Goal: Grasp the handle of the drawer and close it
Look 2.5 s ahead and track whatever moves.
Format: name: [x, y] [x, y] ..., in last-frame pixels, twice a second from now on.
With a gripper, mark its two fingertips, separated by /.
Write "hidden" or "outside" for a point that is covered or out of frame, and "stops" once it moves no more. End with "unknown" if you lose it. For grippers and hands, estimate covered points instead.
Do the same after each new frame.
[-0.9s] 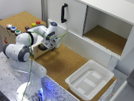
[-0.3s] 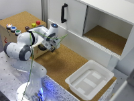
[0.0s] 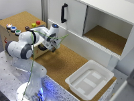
wooden drawer with black handle: [39, 45] [37, 44] [35, 42] [31, 39] [30, 37] [30, 37]
gripper: [54, 47]/[50, 44] [51, 45]/[50, 44] [48, 43]/[46, 42] [43, 40]/[42, 39] [41, 38]/[39, 37] [41, 35]/[34, 32]

